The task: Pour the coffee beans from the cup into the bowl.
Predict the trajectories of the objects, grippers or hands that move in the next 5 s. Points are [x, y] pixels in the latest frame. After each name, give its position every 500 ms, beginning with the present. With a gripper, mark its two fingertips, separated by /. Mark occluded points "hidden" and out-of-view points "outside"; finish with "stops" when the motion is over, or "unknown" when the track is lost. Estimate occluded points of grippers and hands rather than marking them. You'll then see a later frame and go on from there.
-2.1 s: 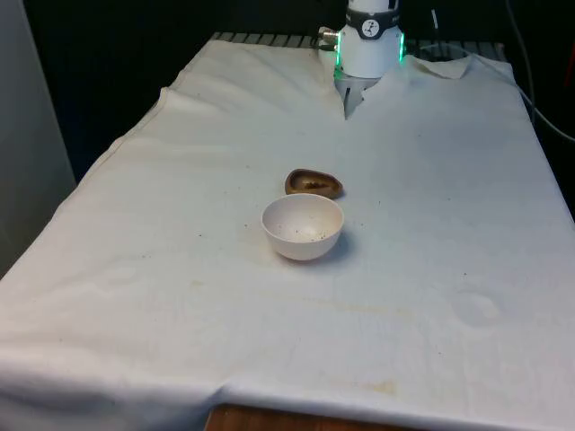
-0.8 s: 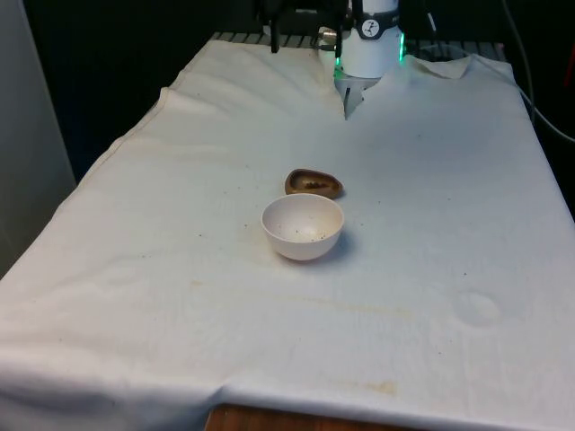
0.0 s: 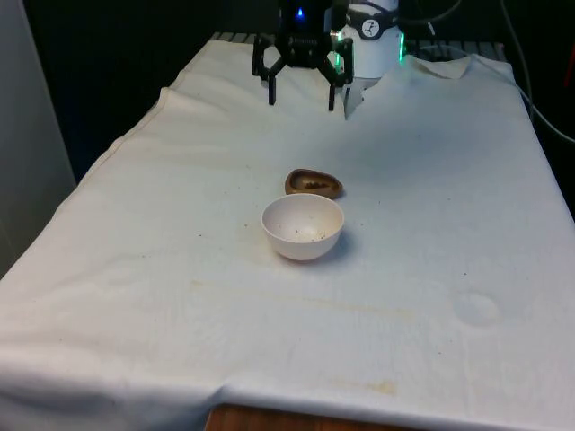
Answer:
brown wooden cup: [313, 184] [313, 184] [313, 184] [313, 184] [313, 184] [313, 184] [313, 184] [313, 184] [313, 184] [308, 184] [300, 183]
coffee beans: [314, 186] [314, 186] [314, 186] [314, 186] [314, 186] [314, 186] [314, 186] [314, 186] [314, 186] [309, 185] [302, 184]
black two-finger gripper: [271, 103]/[331, 110] [272, 130]/[329, 136] [272, 149]/[328, 153] [267, 161]/[323, 164] [262, 168]/[317, 169] [261, 171]/[315, 171] [252, 176]/[307, 174] [248, 180]/[303, 178] [251, 182]/[299, 180] [261, 185]/[289, 184] [270, 186]/[279, 185]

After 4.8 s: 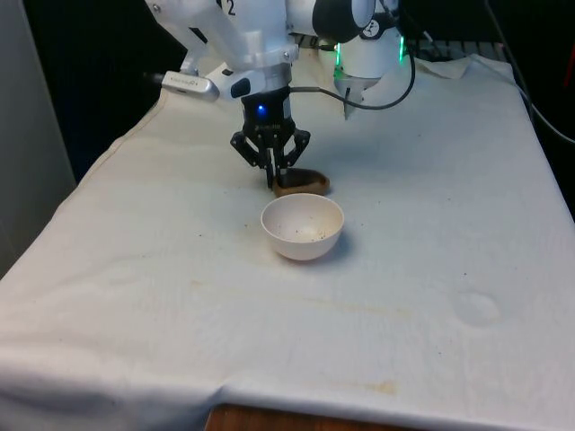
brown wooden cup: [300, 183] [299, 182] [298, 171] [296, 157] [296, 135] [295, 116] [298, 110] [309, 119] [313, 128] [289, 138] [269, 144]
black two-finger gripper: [270, 187]/[279, 186] [270, 185]/[279, 184] [267, 173]/[278, 172] [265, 158]/[275, 157] [263, 137]/[274, 136] [260, 118]/[273, 117] [262, 112]/[275, 111] [271, 118]/[284, 118] [275, 125]/[288, 126] [251, 132]/[265, 133] [231, 136]/[245, 138]

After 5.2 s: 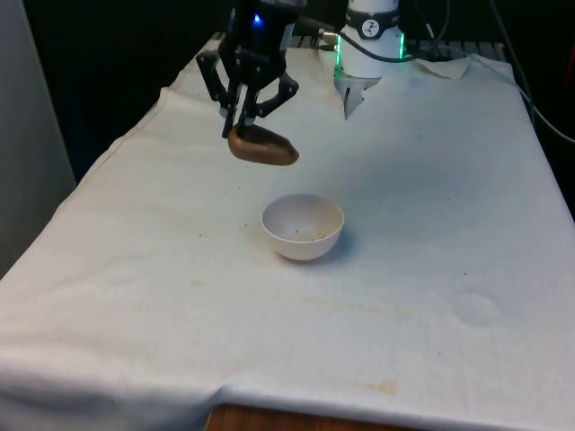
brown wooden cup: [261, 145] [255, 145] [254, 148] [260, 155] [271, 163] [278, 162] [283, 156] [276, 153] [278, 145] [282, 136] [285, 128]
coffee beans: hidden hidden hidden hidden hidden hidden hidden hidden hidden [304, 180] [303, 204]
black two-finger gripper: [225, 136]/[238, 139] [220, 134]/[232, 137] [219, 134]/[232, 139] [227, 138]/[239, 144] [241, 144]/[252, 151] [251, 139]/[262, 148] [258, 129]/[268, 139] [254, 123]/[263, 133] [258, 113]/[266, 123] [265, 101]/[271, 112] [271, 90]/[277, 102]

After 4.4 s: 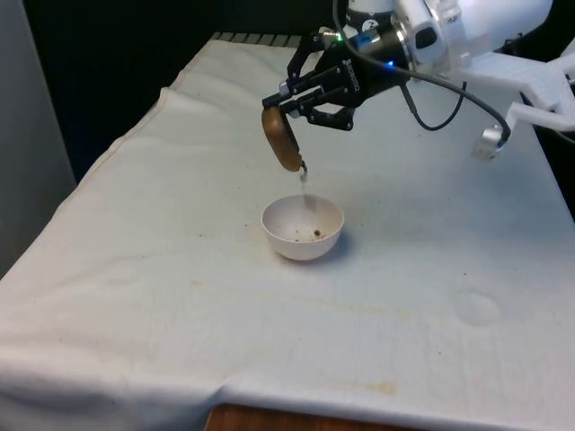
brown wooden cup: [281, 138] [284, 129] [287, 120] [290, 111] [298, 101] [312, 98] [318, 98] [320, 98] [320, 99] [309, 98] [291, 100]
coffee beans: [305, 175] [304, 199] [302, 223] [302, 236] stops
black two-finger gripper: [263, 103]/[270, 114] [270, 92]/[276, 104] [276, 81]/[281, 94] [283, 71]/[286, 84] [293, 60]/[295, 74] [309, 56]/[310, 70] [317, 56]/[316, 70] [320, 55]/[319, 69] [320, 56]/[318, 70] [309, 55]/[307, 69] [290, 57]/[289, 70]

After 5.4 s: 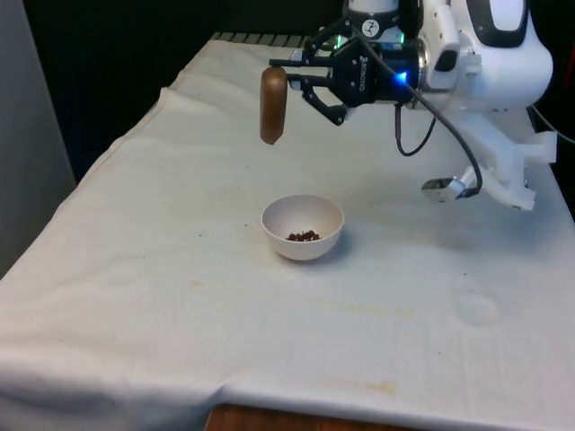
brown wooden cup: [273, 104] [257, 106] [244, 110] [243, 102] [250, 88] [257, 91] [256, 97] [251, 104] [251, 111] [256, 118] [262, 127]
black two-finger gripper: [270, 62]/[270, 75] [252, 65]/[253, 77] [239, 69]/[240, 82] [237, 63]/[239, 75] [243, 49]/[244, 62] [249, 53]/[252, 65] [246, 61]/[249, 72] [239, 71]/[244, 81] [237, 79]/[242, 89] [239, 88]/[245, 97] [244, 99]/[249, 108]

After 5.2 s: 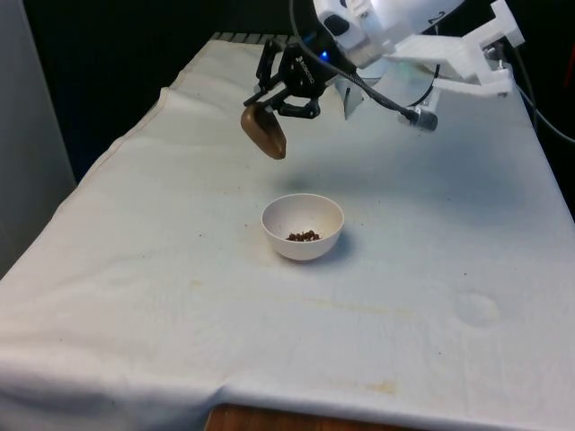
brown wooden cup: [264, 131] [268, 139] [271, 145] [274, 151] [277, 156] [280, 161] [283, 164] [286, 166] [289, 168] [292, 169] [294, 169]
black two-finger gripper: [245, 104]/[252, 112] [246, 115]/[254, 122] [249, 124]/[257, 130] [250, 132]/[259, 138] [252, 140]/[261, 145] [254, 146]/[264, 150] [256, 153]/[266, 156] [258, 156]/[268, 160] [261, 159]/[271, 162] [263, 162]/[273, 164] [265, 163]/[275, 165]

